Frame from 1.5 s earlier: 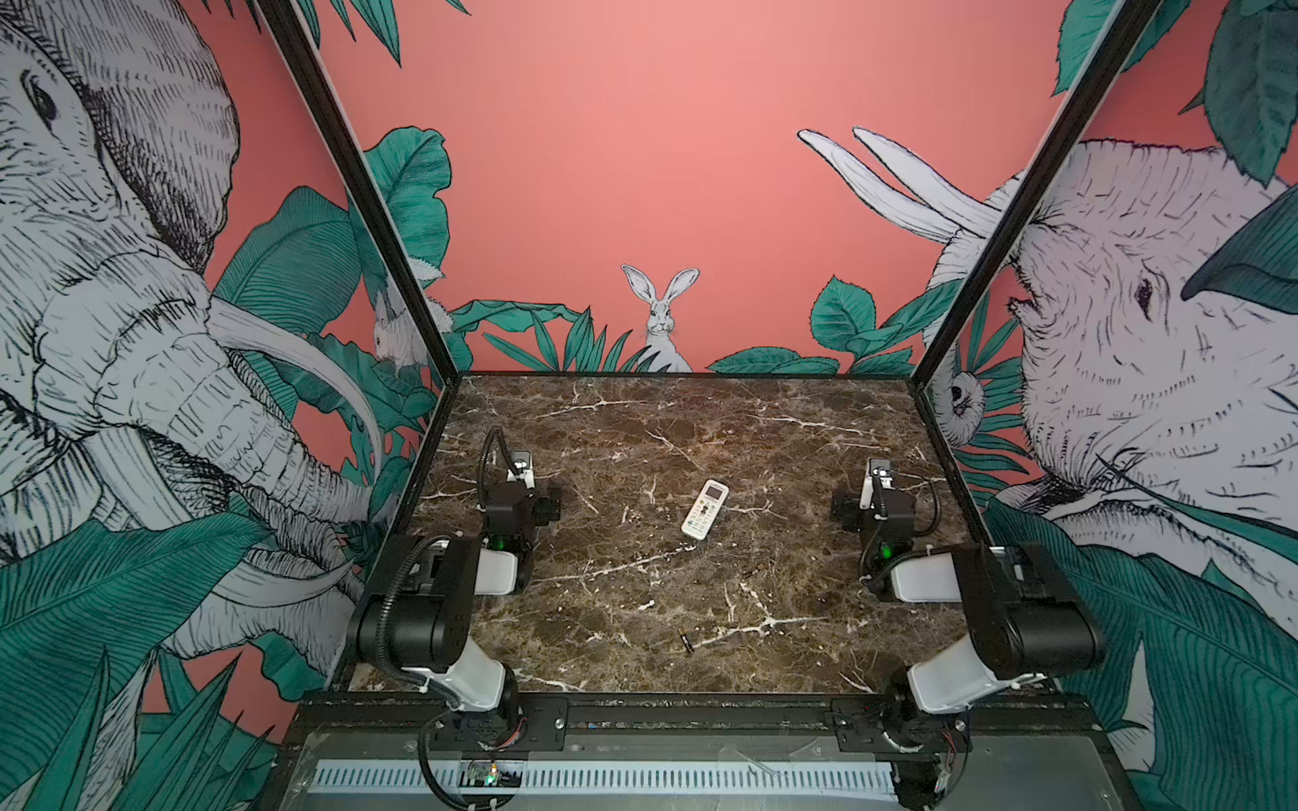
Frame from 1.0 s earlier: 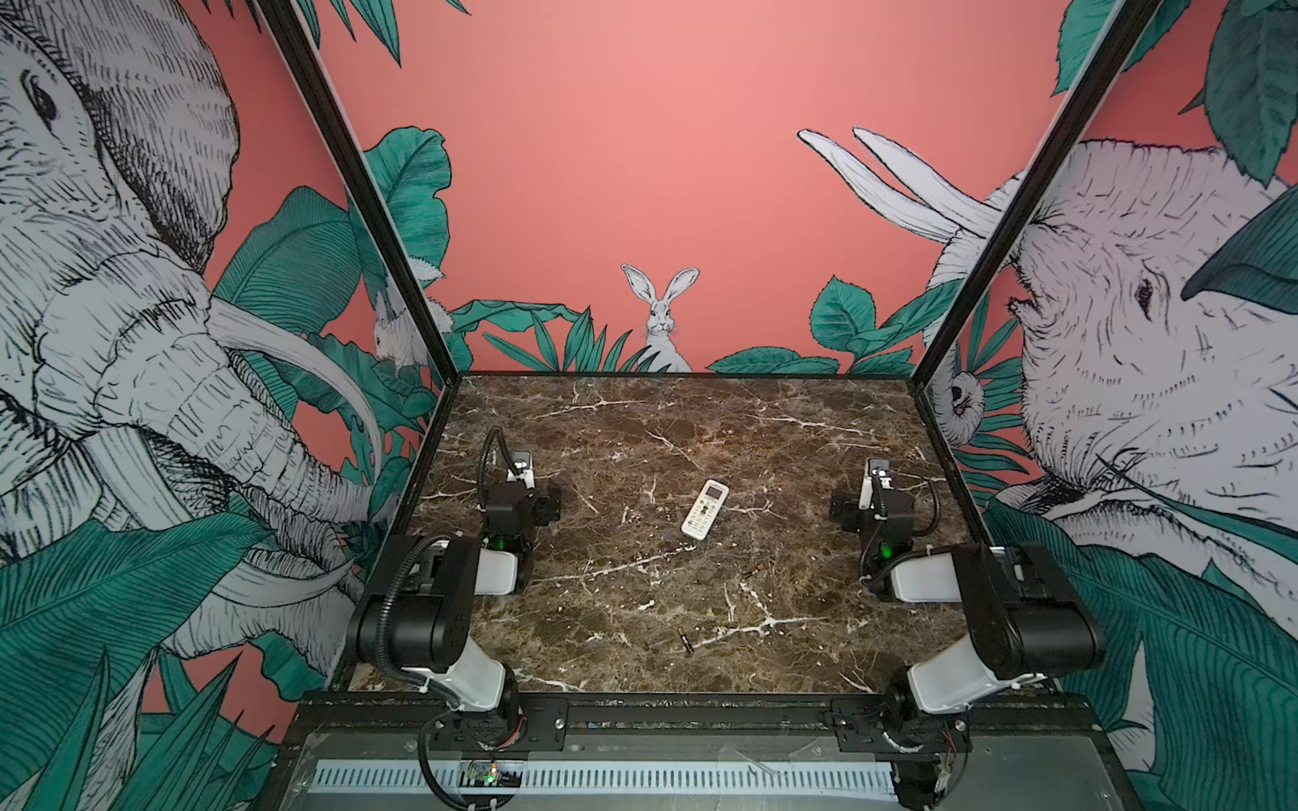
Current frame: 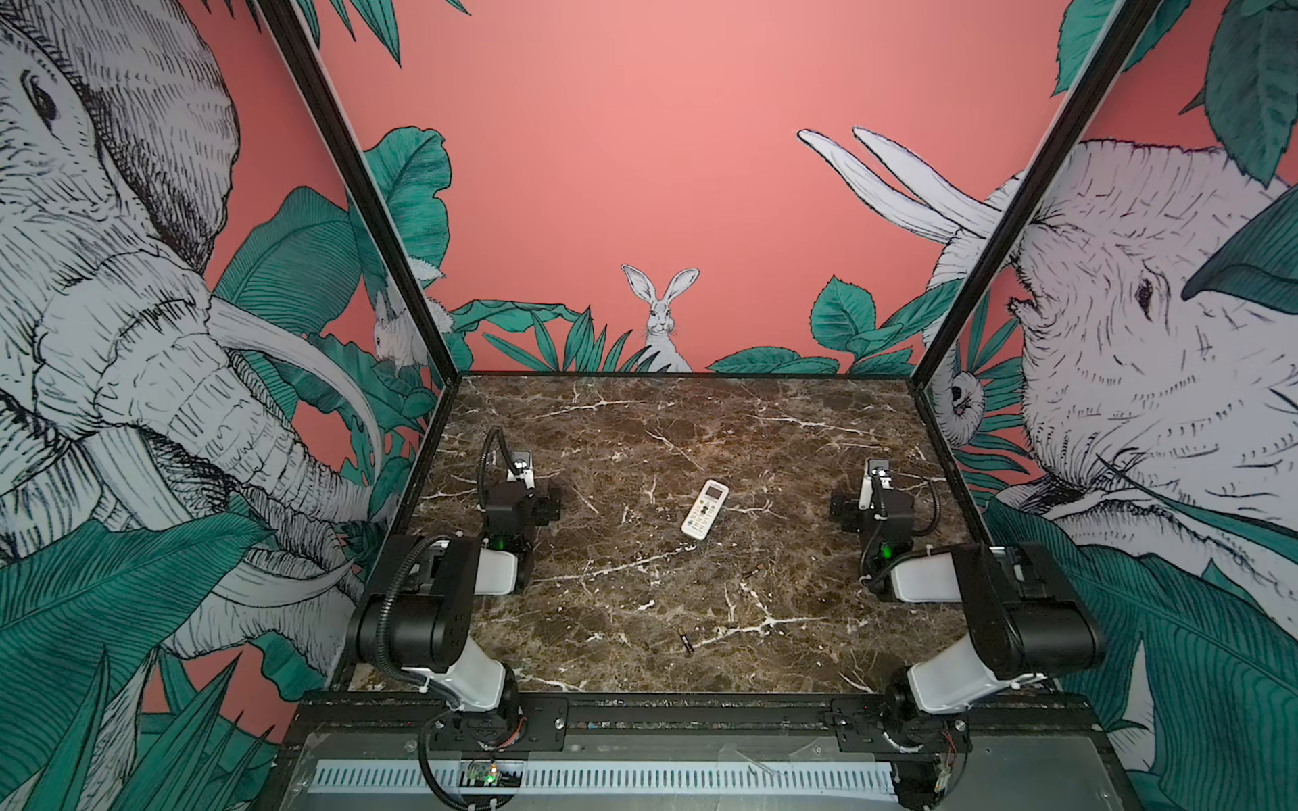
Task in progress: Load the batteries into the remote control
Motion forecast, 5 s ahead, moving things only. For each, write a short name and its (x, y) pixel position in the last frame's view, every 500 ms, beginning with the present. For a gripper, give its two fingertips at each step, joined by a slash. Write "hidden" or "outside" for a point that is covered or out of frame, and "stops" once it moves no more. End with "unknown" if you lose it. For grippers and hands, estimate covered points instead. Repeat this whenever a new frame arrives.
white remote control: (704, 509) (704, 509) (704, 509) (704, 509) (704, 509) (704, 509) hidden hidden hidden (688, 483) (718, 460)
left gripper: (558, 493)/(552, 519) (556, 487)/(550, 514) (555, 482)/(549, 510) (575, 483)/(565, 506) (644, 502)/(624, 508) (714, 521)/(684, 511) (718, 523)/(686, 511) (718, 525)/(688, 513) (712, 525)/(689, 517) (694, 505)/(671, 495) (718, 493)/(700, 478)
right gripper: (834, 499)/(838, 525) (836, 496)/(841, 522) (838, 493)/(844, 519) (832, 492)/(838, 518) (807, 503)/(813, 529) (783, 513)/(789, 539) (780, 516)/(786, 542) (779, 517)/(785, 543) (779, 515)/(785, 543) (773, 501)/(791, 531) (777, 466)/(765, 495)

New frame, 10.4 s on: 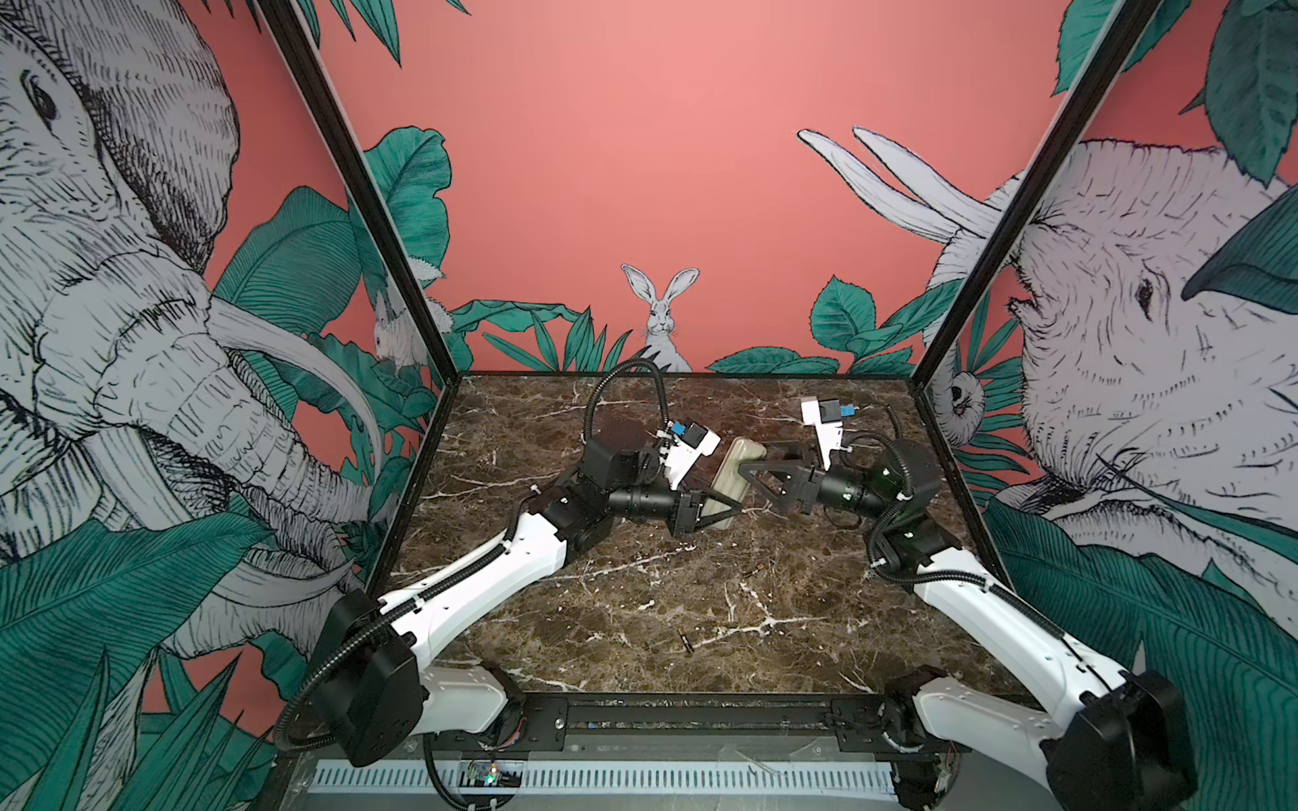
white remote control: (732, 476) (738, 478) (737, 481) (734, 488) (734, 502) (732, 511) (730, 519) stops
left gripper: (742, 509)/(716, 495) (746, 513)/(720, 497) (746, 517)/(720, 500) (739, 527)/(713, 510) (719, 544)/(695, 530) (722, 549)/(704, 526) (726, 554)/(712, 521) stops
right gripper: (750, 454)/(738, 468) (748, 456)/(738, 466) (748, 459)/(735, 469) (744, 462)/(732, 472) (742, 470)/(730, 478) (739, 477)/(729, 488) (736, 485)/(728, 497) stops

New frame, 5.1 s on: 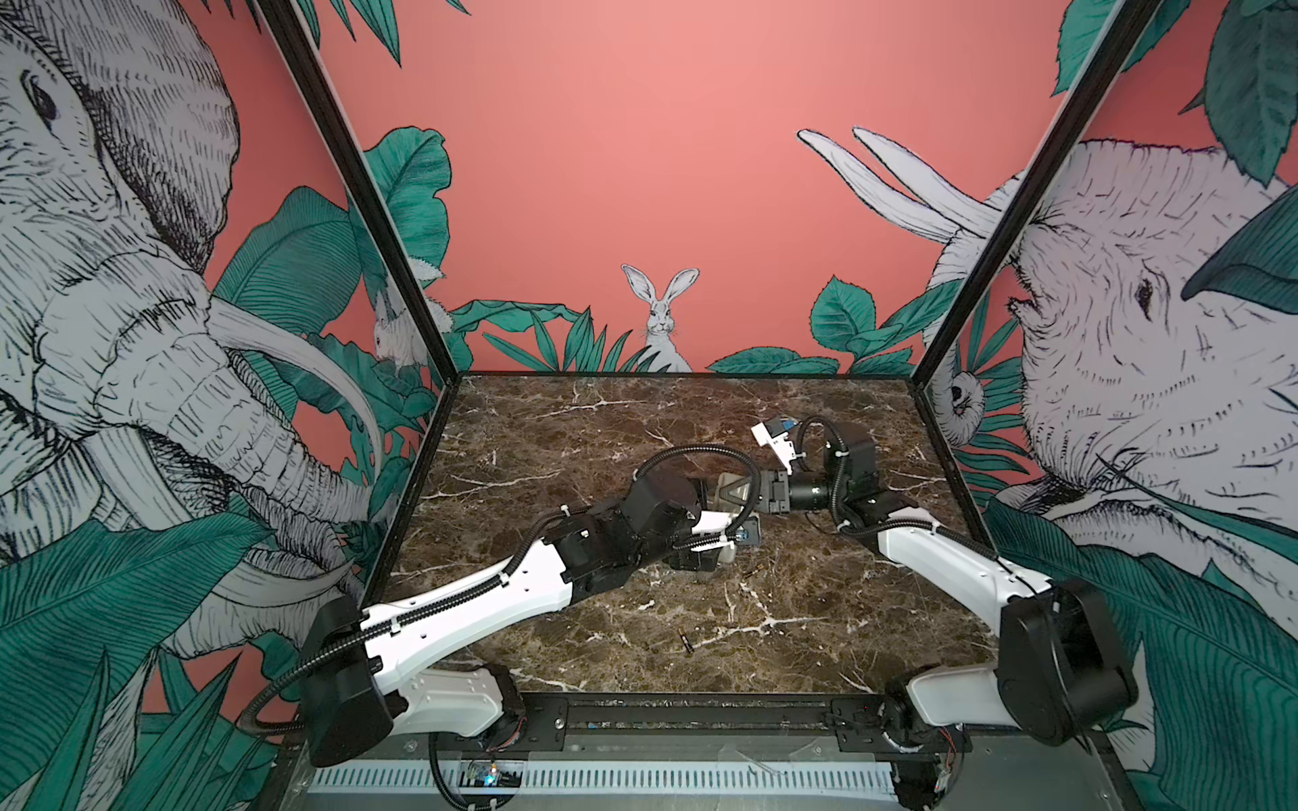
left gripper: (728, 547)/(714, 511) (727, 549)/(712, 504) (730, 565)/(717, 528) (732, 567)/(718, 534) (732, 564)/(718, 532) (732, 562)/(718, 531) (731, 563)/(717, 531) (728, 567)/(715, 529) stops

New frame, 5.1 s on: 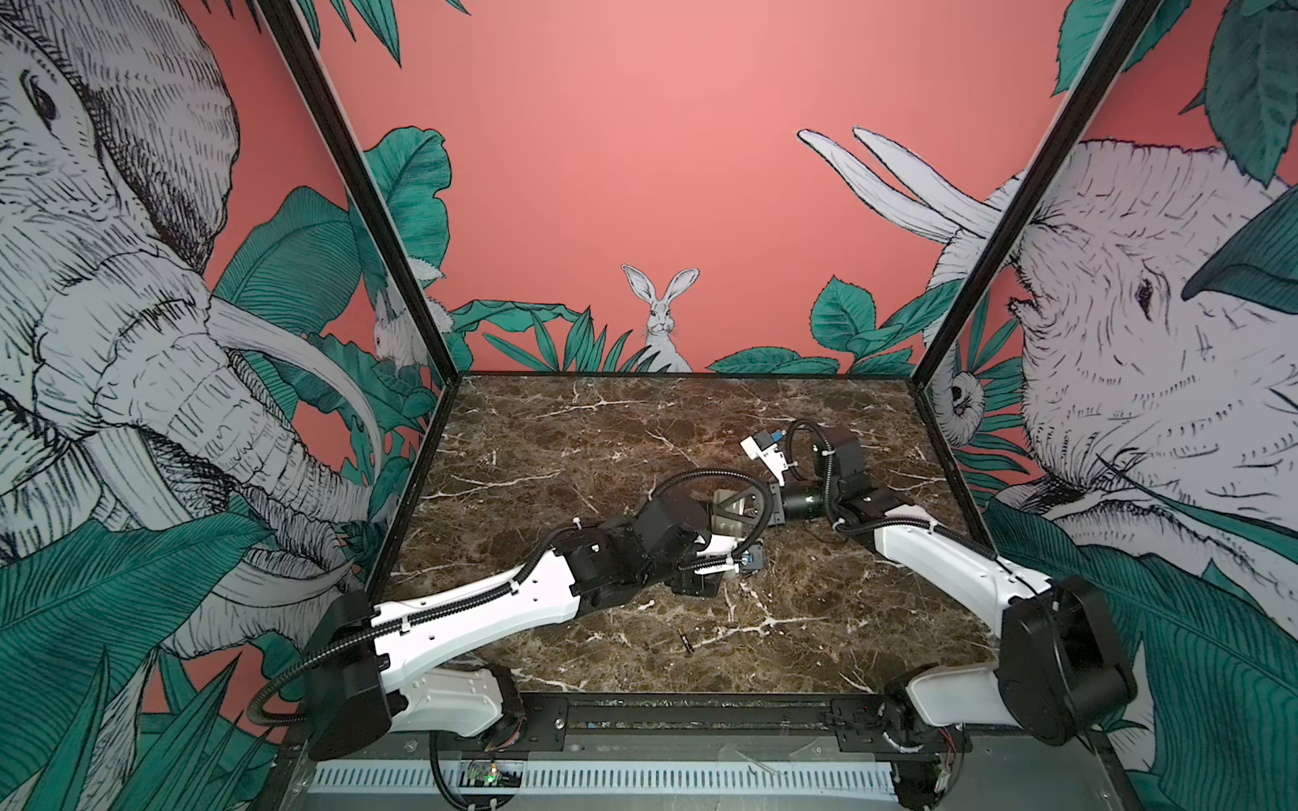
left gripper: (728, 576)/(714, 535) (726, 566)/(713, 527) (726, 556)/(712, 515) (719, 569)/(700, 521) (712, 582)/(688, 527) (710, 590)/(688, 535) (704, 586)/(685, 535) stops

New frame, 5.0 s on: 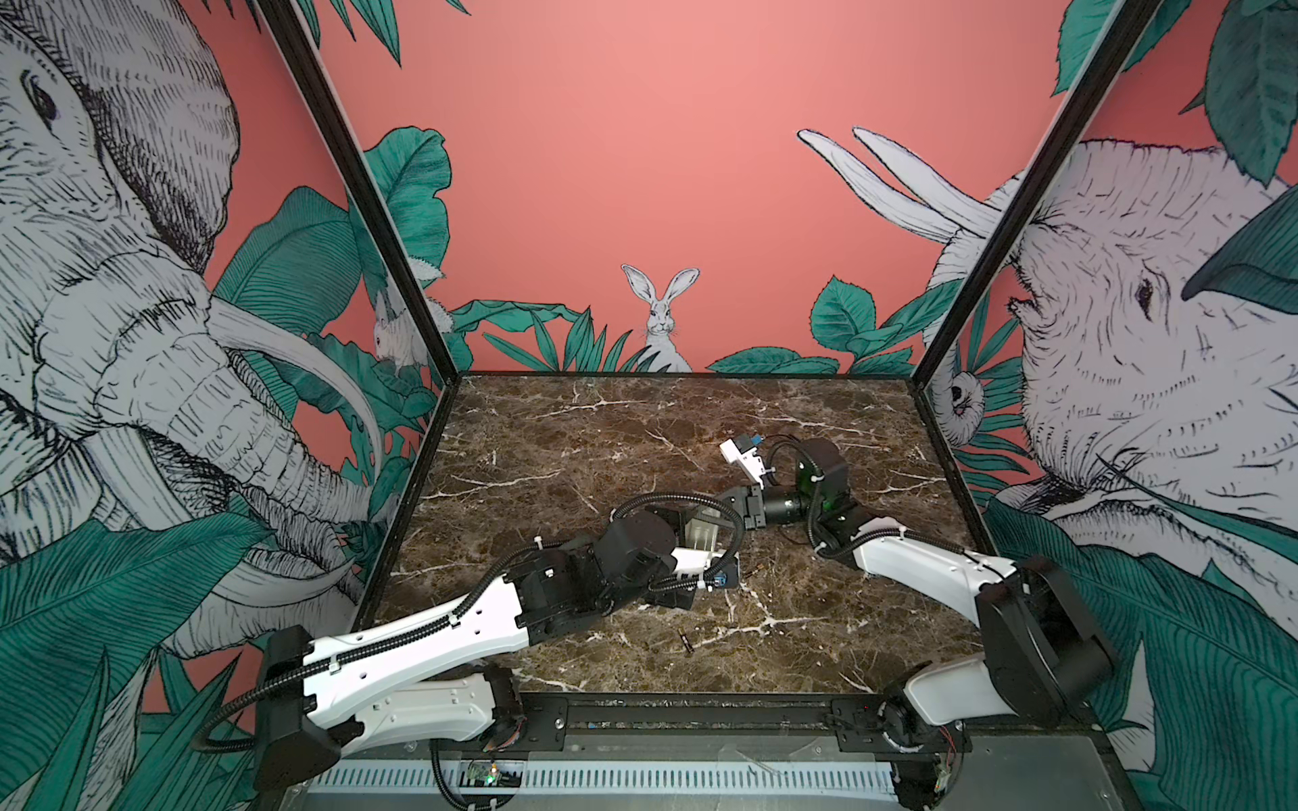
white remote control: (700, 541) (699, 542) (698, 543) (700, 543) (706, 541) (718, 535) (731, 528) (738, 519) stops
left gripper: (700, 586)/(684, 537) (699, 587)/(682, 538) (698, 588)/(679, 539) (699, 587)/(682, 539) (704, 586)/(688, 537) (708, 580)/(689, 531) (715, 562)/(696, 539) (726, 550)/(706, 542) (739, 545)/(719, 537) stops
right gripper: (706, 503)/(696, 513) (705, 503)/(695, 514) (704, 505)/(694, 515) (706, 504)/(696, 514) (712, 503)/(702, 513) (724, 495)/(714, 505) (734, 492)/(723, 502) stops

